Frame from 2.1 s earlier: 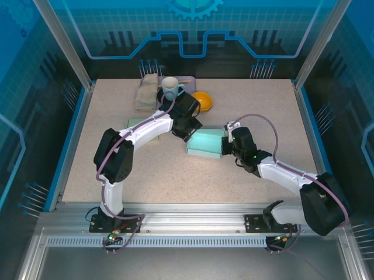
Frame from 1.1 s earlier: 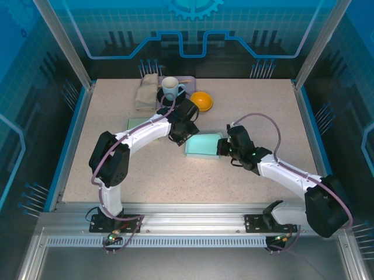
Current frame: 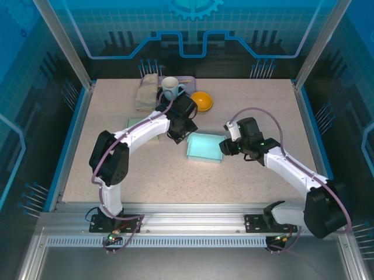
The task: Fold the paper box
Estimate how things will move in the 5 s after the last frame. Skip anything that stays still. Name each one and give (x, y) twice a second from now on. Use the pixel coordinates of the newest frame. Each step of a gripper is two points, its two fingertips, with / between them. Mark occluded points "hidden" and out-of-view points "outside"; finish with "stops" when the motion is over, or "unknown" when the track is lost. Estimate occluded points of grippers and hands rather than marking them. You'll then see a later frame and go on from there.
robot's left gripper: (182, 139)/(192, 131) (186, 137)/(196, 129) (190, 137)/(199, 128) (192, 141)/(200, 131) (192, 145)/(200, 135) (189, 153)/(198, 144) (185, 153)/(195, 144) (181, 152)/(195, 145) (178, 143)/(194, 136) (184, 156)/(199, 150) (184, 154)/(199, 146)
robot's right gripper: (222, 145)/(231, 141) (222, 142)/(226, 140) (224, 136)/(227, 136) (223, 140)/(225, 140) (223, 143)/(225, 143) (218, 151)/(227, 150) (221, 145)/(233, 142) (213, 146)/(224, 143) stops

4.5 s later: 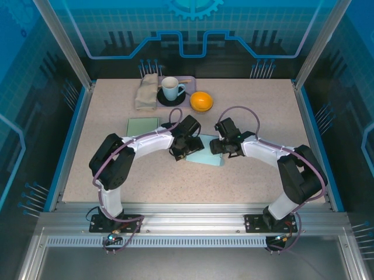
robot's right gripper: (215, 147)/(226, 145) (215, 146)/(226, 144) (215, 146)/(225, 144) (215, 146)/(225, 144) (215, 146)/(225, 144) (214, 146)/(225, 144) (214, 146)/(225, 144) (215, 147)/(225, 145) (218, 151)/(228, 150) (216, 159)/(225, 159) (216, 159)/(224, 159)

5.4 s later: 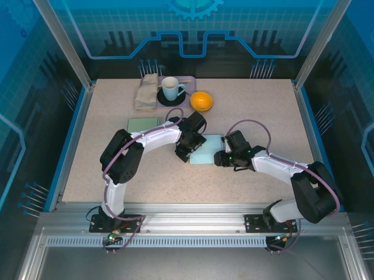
light blue paper box: (206, 149) (206, 149) (205, 147) (203, 145) stops
robot's left gripper: (188, 158)/(199, 146) (187, 158)/(199, 146) (186, 158)/(198, 145) (185, 157)/(197, 145) (187, 158)/(200, 147) (191, 153)/(208, 147) (181, 124)/(196, 121) (189, 129)/(202, 129) (198, 132)/(209, 132) (196, 132)/(208, 130) (185, 135)/(199, 131)
robot's right gripper: (217, 159)/(224, 159) (218, 160)/(224, 159) (217, 157)/(223, 156) (216, 150)/(223, 149) (214, 144)/(221, 143) (214, 145)/(220, 145) (224, 142)/(225, 142) (220, 138)/(221, 139) (216, 135)/(217, 136) (217, 136)/(218, 136) (224, 144)/(226, 144)

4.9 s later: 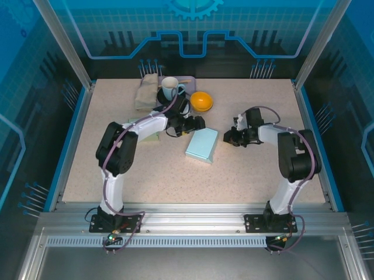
light blue paper box: (202, 145) (202, 144) (201, 143) (202, 143) (203, 144) (203, 143) (206, 136) stops
robot's left gripper: (189, 132)/(203, 128) (183, 150)/(197, 147) (186, 153)/(200, 147) (186, 151)/(199, 144) (175, 144)/(191, 138) (185, 159)/(199, 152) (189, 142)/(199, 136) (183, 133)/(195, 128) (165, 118)/(184, 114) (121, 144)/(142, 143) (108, 146)/(129, 142)
robot's right gripper: (223, 140)/(224, 141) (216, 158)/(218, 159) (206, 159)/(207, 160) (205, 157)/(206, 158) (213, 153)/(219, 153) (219, 133)/(227, 132) (216, 134)/(224, 133) (215, 135)/(223, 136) (230, 125)/(241, 124) (251, 139)/(271, 139) (246, 135)/(265, 134)

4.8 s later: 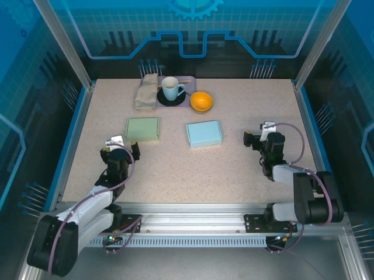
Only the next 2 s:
robot's left gripper: (110, 147)/(131, 143) (113, 137)/(133, 134) (118, 133)/(138, 131) stops
robot's right gripper: (249, 132)/(269, 132) (244, 129)/(263, 127) (241, 131)/(261, 128) stops

